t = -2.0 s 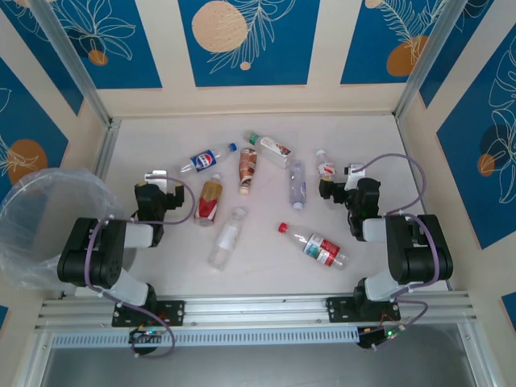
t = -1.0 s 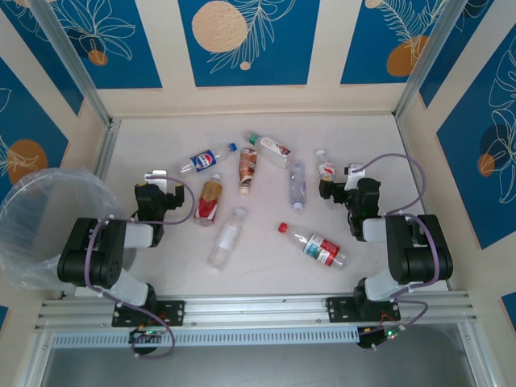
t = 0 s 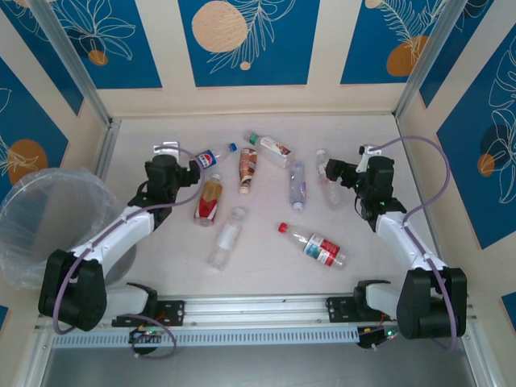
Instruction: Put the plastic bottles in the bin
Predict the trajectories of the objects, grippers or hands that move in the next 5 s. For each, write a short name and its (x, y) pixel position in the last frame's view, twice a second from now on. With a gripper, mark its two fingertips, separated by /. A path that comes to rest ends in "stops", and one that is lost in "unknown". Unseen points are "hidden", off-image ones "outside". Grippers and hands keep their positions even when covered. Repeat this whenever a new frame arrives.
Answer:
clear bottle with red cap and red label: (314, 246) (314, 246) (314, 246) (314, 246) (314, 244) (309, 239) (293, 223) (279, 206) (266, 198) (258, 200) (252, 200)
robot's left gripper: (161, 161)/(191, 159) (164, 182)/(194, 177) (163, 187)/(193, 181) (161, 188)/(190, 181) (159, 189)/(189, 182) (161, 190)/(190, 182) (175, 184)/(203, 177) (204, 171)/(227, 169) (229, 173)/(246, 174) (254, 188)/(263, 197) (262, 185)/(266, 196)
robot's right gripper: (335, 161)/(362, 168) (287, 199)/(313, 198) (274, 234)/(292, 218) (280, 237)/(292, 220) (283, 231)/(288, 222) (279, 223)/(283, 216) (266, 190)/(273, 185) (267, 163)/(276, 160) (275, 152)/(281, 155) (265, 148)/(268, 149) (257, 148)/(260, 147)

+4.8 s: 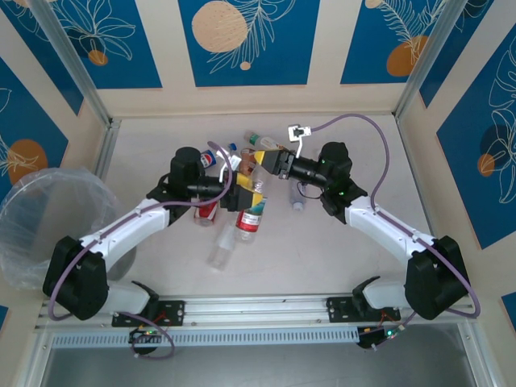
clear bottle with red cap and red label: (253, 201) (250, 200) (248, 199) (247, 196) (240, 187) (222, 175) (186, 156) (110, 150) (60, 167) hidden hidden
robot's left gripper: (259, 185)/(264, 196) (266, 187)/(269, 198) (267, 188)/(269, 196) (266, 185)/(269, 193) (252, 172)/(262, 178) (229, 166)/(243, 170) (183, 143)/(202, 145) (91, 125)/(117, 121) (28, 158)/(53, 147) (33, 194)/(52, 178) (48, 201)/(70, 179)
robot's right gripper: (258, 150)/(261, 150) (251, 149)/(253, 149) (252, 150)/(254, 149) (250, 151)/(260, 149) (269, 144)/(289, 146) (290, 150)/(312, 158) (290, 152)/(312, 161) (285, 155)/(307, 165) (281, 151)/(303, 161) (283, 155)/(305, 163) (283, 156)/(306, 165)

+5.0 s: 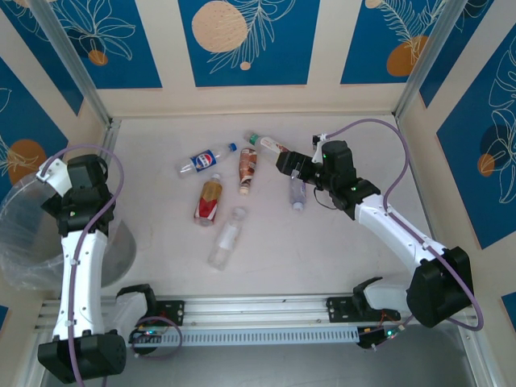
bluish clear bottle with white cap: (298, 185) (298, 185) (298, 185) (298, 185) (298, 185) (297, 184) (297, 183) (296, 182) (297, 182) (295, 177) (279, 172)
robot's left gripper: (48, 201)/(70, 179) (38, 201)/(66, 171) (61, 183)/(92, 157) (131, 155)/(162, 144) (158, 155)/(187, 150) (158, 153)/(187, 147) (188, 158)/(214, 156) (188, 157)/(214, 156) (189, 158)/(215, 156) (190, 158)/(216, 156) (199, 160)/(225, 158)
robot's right gripper: (283, 156)/(306, 165) (283, 157)/(305, 166) (285, 158)/(309, 168) (294, 177)/(319, 187) (288, 199)/(314, 206) (288, 205)/(309, 210) (294, 205)/(308, 208) (293, 203)/(300, 204) (293, 202)/(301, 203) (293, 199)/(301, 201) (277, 191)/(285, 193)

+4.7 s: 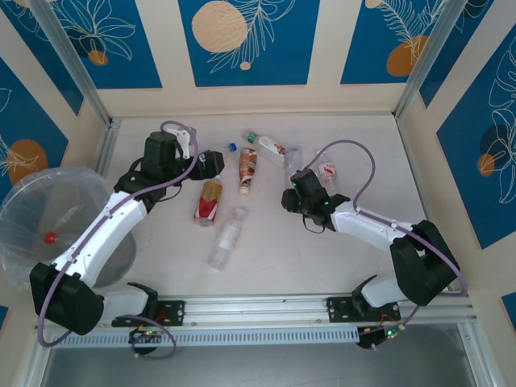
bluish clear bottle with white cap: (293, 174) (269, 170) (244, 167) (230, 168) (223, 172) (221, 174) (220, 173) (219, 172) (217, 172) (210, 169) (183, 160)
robot's left gripper: (194, 160)/(221, 158) (205, 161)/(229, 160) (224, 162)/(243, 158) (221, 159)/(237, 153) (219, 154)/(230, 147) (218, 157)/(227, 152) (218, 156)/(227, 152) (218, 156)/(227, 151) (215, 156)/(224, 151) (204, 154)/(216, 150) (173, 145)/(187, 140)
robot's right gripper: (289, 196)/(297, 197) (267, 190)/(274, 191) (242, 192)/(248, 191) (229, 194)/(234, 193) (227, 197)/(232, 196) (223, 199)/(228, 197) (221, 200)/(230, 197) (219, 203)/(237, 196) (236, 194)/(258, 187) (271, 181)/(297, 186) (274, 178)/(298, 188)

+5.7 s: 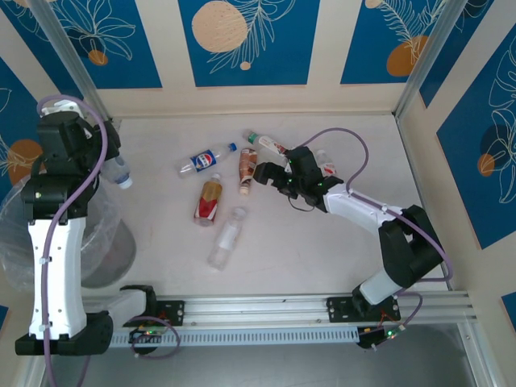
bluish clear bottle with white cap: (103, 155) (71, 165) (56, 189) (56, 203) hidden hidden hidden hidden hidden (69, 244) (69, 244)
robot's left gripper: (81, 138)/(102, 130) (36, 153)/(60, 144) (29, 189)/(53, 180) (31, 212)/(53, 201) (24, 232)/(52, 215) (39, 217)/(74, 195) (81, 185)/(113, 165) (153, 157)/(186, 152) (207, 179)/(237, 185) (226, 205)/(253, 216) (230, 219)/(251, 228)
robot's right gripper: (259, 171)/(280, 182) (256, 170)/(277, 181) (252, 170)/(273, 181) (245, 170)/(266, 180) (242, 170)/(263, 179) (241, 173)/(262, 181) (249, 170)/(272, 177) (285, 166)/(311, 174) (293, 171)/(318, 181) (298, 181)/(323, 189) (299, 182)/(324, 190)

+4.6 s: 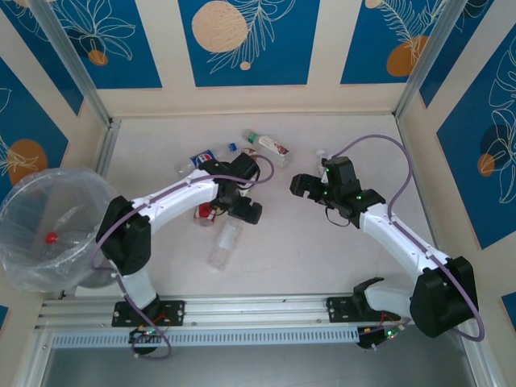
clear bottle with white label: (227, 239) (227, 239) (227, 239) (228, 239) (231, 234) (236, 225) (231, 206) (208, 193) (180, 178) (136, 166) (100, 176)
robot's left gripper: (227, 209)/(252, 219) (230, 220)/(250, 229) (231, 223)/(247, 231) (232, 223)/(244, 229) (236, 216)/(248, 222) (242, 208)/(254, 213) (231, 187)/(243, 190) (206, 173)/(218, 173) (170, 154)/(184, 152) (116, 144)/(130, 139) (67, 158)/(85, 149)
robot's right gripper: (299, 182)/(324, 191) (298, 183)/(323, 191) (298, 183)/(323, 191) (297, 183)/(322, 190) (295, 180)/(320, 188) (279, 183)/(303, 185) (266, 186)/(289, 182) (260, 186)/(283, 178) (258, 189)/(280, 181) stops

